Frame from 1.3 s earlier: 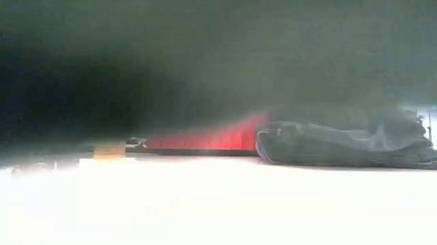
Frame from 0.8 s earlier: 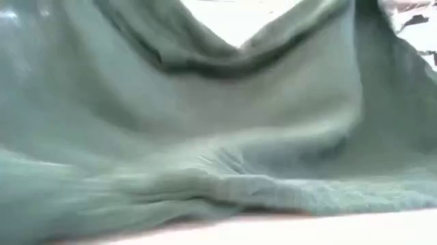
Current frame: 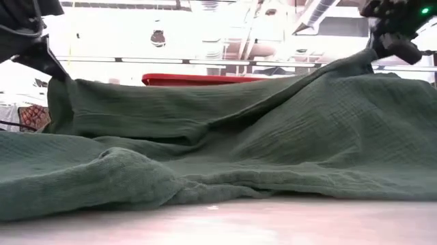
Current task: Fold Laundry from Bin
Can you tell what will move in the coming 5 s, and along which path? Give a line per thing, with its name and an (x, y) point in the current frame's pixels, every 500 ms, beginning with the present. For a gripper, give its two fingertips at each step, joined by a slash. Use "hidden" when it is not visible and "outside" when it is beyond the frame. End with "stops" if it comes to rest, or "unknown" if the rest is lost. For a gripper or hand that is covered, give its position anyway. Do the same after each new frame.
green shirt: (232, 140) (236, 144) (239, 149) (242, 153) (242, 153) (242, 153) (242, 153) (242, 153) (242, 153) (238, 149) (224, 132)
left gripper: (65, 81)/(69, 78) (59, 89)/(63, 81) (53, 98)/(57, 85) (48, 104)/(53, 88) outside outside outside outside outside outside outside
right gripper: (367, 54)/(372, 56) (376, 62)/(384, 63) (385, 69)/(396, 69) (400, 64)/(411, 62) outside outside outside outside outside outside outside

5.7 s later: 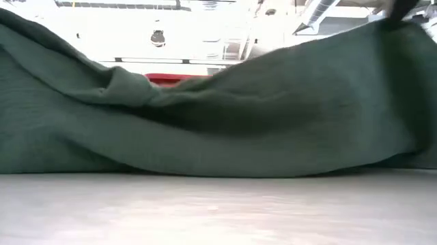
green shirt: (222, 112) (222, 109) (222, 114) (236, 126) (239, 129) stops
left gripper: outside (46, 44)/(52, 40) (72, 56)/(78, 53) (62, 109)/(68, 105) (64, 120)/(70, 117) (86, 73)/(90, 63) (209, 29)/(212, 24) (240, 52)/(242, 48) (236, 55)/(240, 50) (232, 59)/(236, 54) (225, 64)/(229, 59)
right gripper: (388, 24)/(395, 26) (369, 9)/(376, 9) (363, 52)/(369, 52) (333, 73)/(339, 73) (330, 82)/(339, 82) (340, 68)/(352, 71) (369, 18)/(383, 38) outside outside outside outside

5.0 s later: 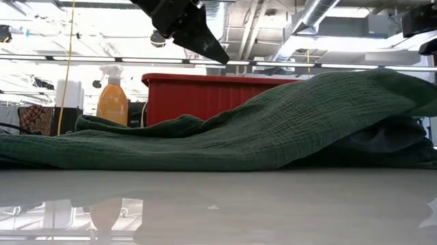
green shirt: (239, 131) (246, 131) (246, 131) (246, 131) (242, 129) (239, 127) (236, 126) (207, 112) (136, 121) (91, 130) (87, 133)
left gripper: (225, 64)/(229, 59) (225, 64)/(229, 59) (220, 64)/(224, 59) (214, 63)/(219, 58) (214, 81)/(219, 76) (213, 98)/(218, 93) (213, 116)/(217, 111) (194, 110)/(198, 105) (102, 54)/(102, 42) outside outside
right gripper: outside outside outside (423, 99)/(428, 103) (406, 69)/(412, 74) (389, 40)/(395, 45) (372, 11)/(379, 16) outside outside (11, 62)/(18, 69) (75, 41)/(89, 48)

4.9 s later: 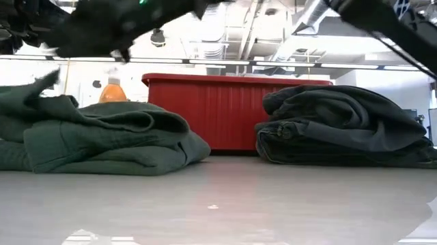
green shirt: (87, 133) (87, 133) (87, 133) (87, 133) (87, 130) (84, 127) (79, 129) (79, 128) (91, 135) (111, 146) (120, 145)
left gripper: outside (126, 41)/(119, 27) (146, 85)/(158, 75) (159, 116)/(172, 108) (148, 93)/(155, 89) (94, 57)/(100, 54) (54, 71)/(60, 69) (67, 77)/(72, 75) (73, 74)/(77, 72) (80, 56)/(85, 54) (96, 31)/(101, 29)
right gripper: (41, 37)/(57, 53) (210, 55)/(216, 26) (282, 38)/(320, 47) (292, 36)/(338, 54) (293, 38)/(339, 53) (264, 28)/(316, 53) (193, 47)/(242, 78) (127, 127)/(152, 137) (121, 167)/(135, 169) (151, 176)/(166, 178) (166, 157)/(181, 162)

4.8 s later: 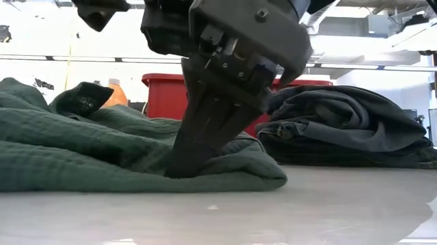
green shirt: (119, 144) (121, 146) (122, 148) (123, 150) (123, 150) (123, 150) (124, 150) (127, 149) (130, 148) (92, 153) (90, 153)
left gripper: (96, 31)/(101, 29) outside outside outside outside outside outside outside outside outside (29, 50)/(43, 47)
right gripper: (166, 176)/(181, 177) (167, 130)/(180, 140) (167, 85)/(179, 103) (168, 39)/(178, 67) (166, 84)/(176, 103) (164, 129)/(174, 139) (170, 160)/(180, 162) (207, 132)/(215, 135) (244, 104)/(250, 108) (209, 133)/(215, 140) (173, 83)/(182, 96)

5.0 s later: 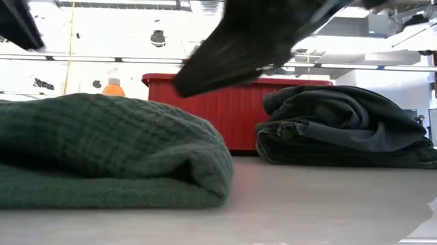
green shirt: (90, 153) (99, 156) (106, 159) (108, 160) (109, 161) (94, 153) (89, 112) (205, 146) (297, 159) (271, 130) (245, 116)
left gripper: (29, 50)/(43, 47) (22, 86)/(36, 83) (25, 114)/(38, 110) (65, 104)/(75, 100) (105, 94)/(111, 89) (93, 101)/(106, 93) (65, 85)/(82, 71) (192, 105)/(208, 86) (306, 144)/(323, 124) (259, 108)/(274, 90) (164, 114)/(178, 101)
right gripper: (173, 83)/(182, 96) (181, 103)/(195, 114) (193, 119)/(212, 132) (221, 118)/(246, 148) (249, 116)/(281, 164) (219, 113)/(235, 139) (220, 63)/(225, 77) outside outside outside outside

